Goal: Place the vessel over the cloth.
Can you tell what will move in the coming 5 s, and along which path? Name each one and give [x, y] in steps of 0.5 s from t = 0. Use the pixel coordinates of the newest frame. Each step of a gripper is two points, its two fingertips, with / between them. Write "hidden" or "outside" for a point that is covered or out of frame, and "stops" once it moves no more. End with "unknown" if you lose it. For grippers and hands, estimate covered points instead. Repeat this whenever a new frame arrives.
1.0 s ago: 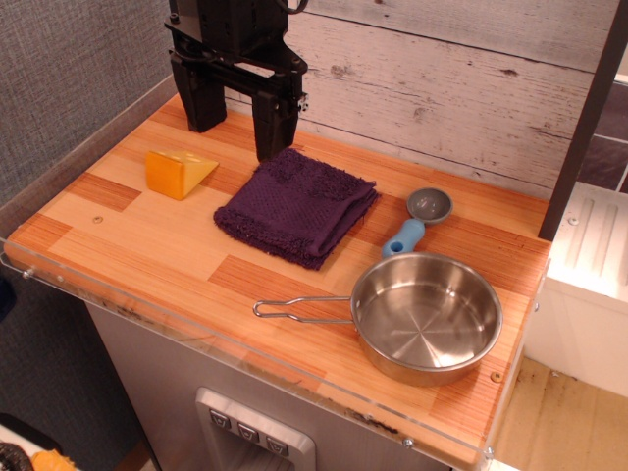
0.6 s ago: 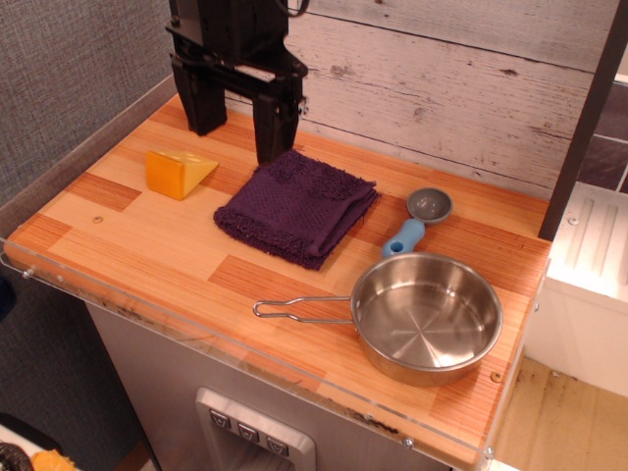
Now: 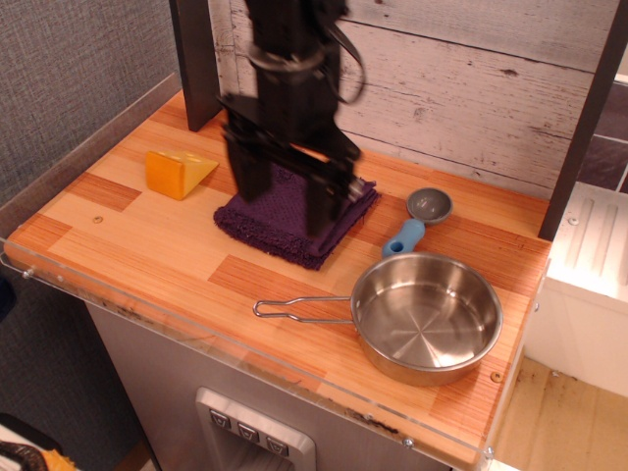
steel pan with wire handle: [418, 318] [418, 318] [418, 318] [421, 316] [437, 304] [366, 216] [289, 164] [279, 178] [297, 182] [301, 185] [302, 185]
black robot gripper: [253, 197]/[319, 232] [296, 259]/[360, 296] [321, 281]/[382, 319] [351, 289]/[376, 307] [366, 274]/[383, 284] [300, 194]/[315, 202] [230, 145]/[243, 152] [222, 163]/[236, 169] [242, 166]/[256, 173] [243, 165]/[267, 173] [226, 141]/[282, 159]

